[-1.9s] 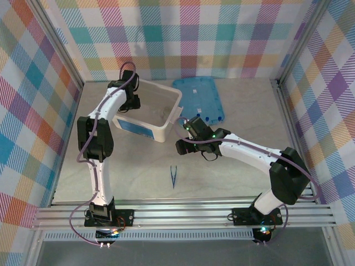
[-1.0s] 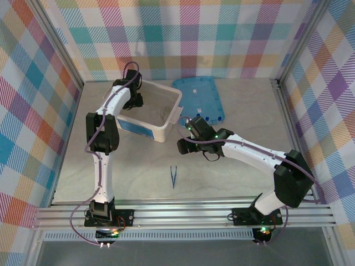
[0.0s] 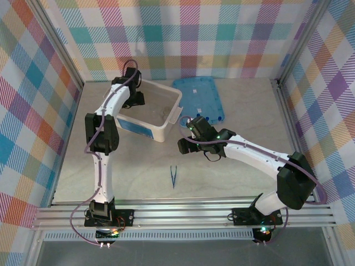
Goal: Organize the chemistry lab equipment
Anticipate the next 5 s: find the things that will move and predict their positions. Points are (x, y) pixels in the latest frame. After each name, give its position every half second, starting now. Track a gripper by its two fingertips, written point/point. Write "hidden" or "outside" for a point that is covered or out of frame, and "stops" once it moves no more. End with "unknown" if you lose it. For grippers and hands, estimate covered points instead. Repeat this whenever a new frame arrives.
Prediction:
blue tweezers: (174, 176) (174, 176) (174, 176) (174, 176) (174, 176) (174, 176) (175, 175) (174, 166) hidden hidden hidden
robot's left gripper: (128, 105)/(139, 103) (126, 94)/(139, 93) (132, 108)/(146, 107) (128, 123)/(142, 122) (123, 136)/(136, 133) (123, 138)/(136, 135) (125, 138)/(138, 135) (123, 137)/(136, 135) (116, 134)/(130, 131) (114, 141)/(128, 137) (114, 147)/(127, 143)
robot's right gripper: (182, 145)/(198, 141) (182, 147)/(197, 142) (174, 162)/(189, 156) (167, 170)/(179, 165) (169, 175)/(178, 171) (171, 176)/(177, 173) (173, 175)/(177, 173) (174, 170)/(177, 168) (162, 144)/(166, 142) (151, 107)/(155, 105) (143, 105)/(147, 102)

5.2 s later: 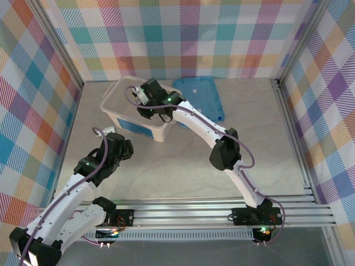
clear rack with blue-capped test tubes: (206, 131) (206, 131) (206, 131) (206, 131) (206, 131) (206, 131) (206, 131) (207, 131) (208, 130) (214, 127) (226, 122)
robot's left gripper: (114, 148)/(127, 144) (114, 148)/(127, 144) (115, 149)/(128, 145) (116, 149)/(129, 145) (128, 144)/(141, 143) (148, 144)/(162, 146) (143, 137)/(156, 138) (130, 128)/(144, 127) (122, 114)/(135, 110) (119, 110)/(131, 106) (121, 111)/(133, 107)
robot's right gripper: (141, 110)/(144, 107) (140, 116)/(143, 113) (140, 117)/(145, 113) (140, 117)/(147, 111) (145, 88)/(157, 80) (181, 98)/(194, 96) (187, 140)/(197, 138) (180, 147)/(189, 145) (178, 144)/(187, 142) (186, 139)/(196, 138) (201, 132)/(211, 133)

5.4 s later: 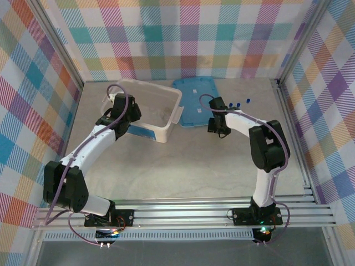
translucent white plastic bin: (143, 110) (144, 111) (145, 113) (146, 114) stops
clear rack with blue-capped test tubes: (236, 117) (240, 117) (244, 117) stops
robot's left gripper: (123, 114)/(135, 110) (128, 119)/(140, 115) (133, 121)/(145, 118) (135, 123)/(147, 119) (138, 125)/(150, 121) stops
robot's right gripper: (213, 129)/(222, 130) (222, 126)/(233, 128) (218, 125)/(230, 129) (199, 132)/(206, 140) (197, 121)/(200, 131) (200, 120)/(201, 130) (200, 115)/(201, 125) (206, 112)/(208, 121) (207, 106)/(208, 112) (209, 107)/(210, 110) (211, 104)/(212, 106)

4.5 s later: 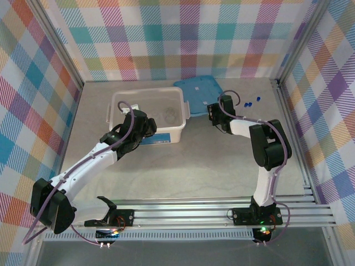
translucent white plastic bin: (148, 115) (148, 115) (148, 115) (148, 115) (148, 115) (148, 115) (149, 115) (149, 115) (150, 116) (155, 120) (158, 122)
blue plastic lid: (201, 96) (202, 96) (202, 96) (203, 96) (204, 95) (208, 92) (220, 83) (223, 77) (229, 74) (229, 74) (218, 73)
robot's left gripper: (140, 127)/(152, 124) (140, 127)/(152, 123) (140, 127)/(152, 123) (140, 127)/(152, 123) (140, 126)/(152, 123) (141, 126)/(153, 123) (147, 125)/(159, 123) (158, 119)/(170, 118) (169, 119)/(180, 118) (176, 125)/(188, 125) (172, 131)/(184, 131)
robot's right gripper: (209, 108)/(210, 111) (211, 104)/(212, 106) (213, 104)/(213, 106) (215, 106)/(215, 108) (214, 102)/(215, 104) (216, 99)/(217, 100) (226, 91)/(228, 92) (230, 88)/(232, 89) (237, 89)/(239, 90) (236, 89)/(238, 90) (230, 89)/(232, 89)

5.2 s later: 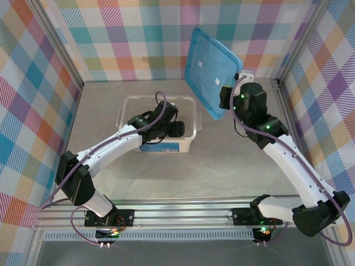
blue plastic lid: (212, 73) (186, 74) (177, 78) (171, 82) (171, 89) (169, 94) (164, 96) (165, 93) (167, 88) (168, 83) (165, 81)
robot's left gripper: (168, 128)/(181, 128) (150, 112)/(168, 110) (149, 114)/(168, 111) (131, 111)/(148, 102) (126, 112)/(134, 97) (135, 100)/(137, 85) (140, 94)/(141, 82) (144, 85)/(144, 83) (146, 82)/(145, 79) (146, 76)/(145, 73) (143, 74)/(142, 72)
robot's right gripper: (224, 87)/(226, 88) (202, 87)/(205, 86) (191, 89)/(194, 87) (181, 93)/(183, 91) (178, 100)/(180, 98) (176, 106)/(177, 104) (170, 111)/(171, 109) (171, 109)/(172, 107) (172, 107)/(173, 106) (170, 108)/(176, 99) (179, 111)/(194, 99)

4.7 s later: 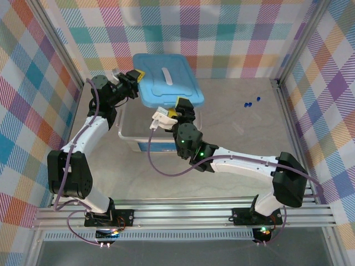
blue plastic lid: (168, 80) (163, 82) (159, 83) (153, 85) (146, 86) (145, 86) (143, 85) (143, 84) (140, 82) (144, 83) (157, 74)
robot's left gripper: (145, 75)/(144, 73) (142, 74)/(141, 71) (139, 79)/(138, 76) (133, 82)/(133, 80) (129, 86)/(129, 84) (128, 86)/(127, 84) (127, 86)/(127, 84) (128, 84)/(128, 83) (125, 88)/(125, 86) (136, 99)/(138, 92) (134, 103)/(140, 94)
robot's right gripper: (171, 108)/(179, 98) (183, 112)/(205, 100) (182, 114)/(203, 113) (178, 108)/(190, 116) (170, 103)/(178, 116) (166, 97)/(171, 111) (162, 96)/(165, 109) (162, 100)/(164, 107) (162, 96)/(163, 99) (166, 84)/(167, 87) (176, 77)/(177, 78)

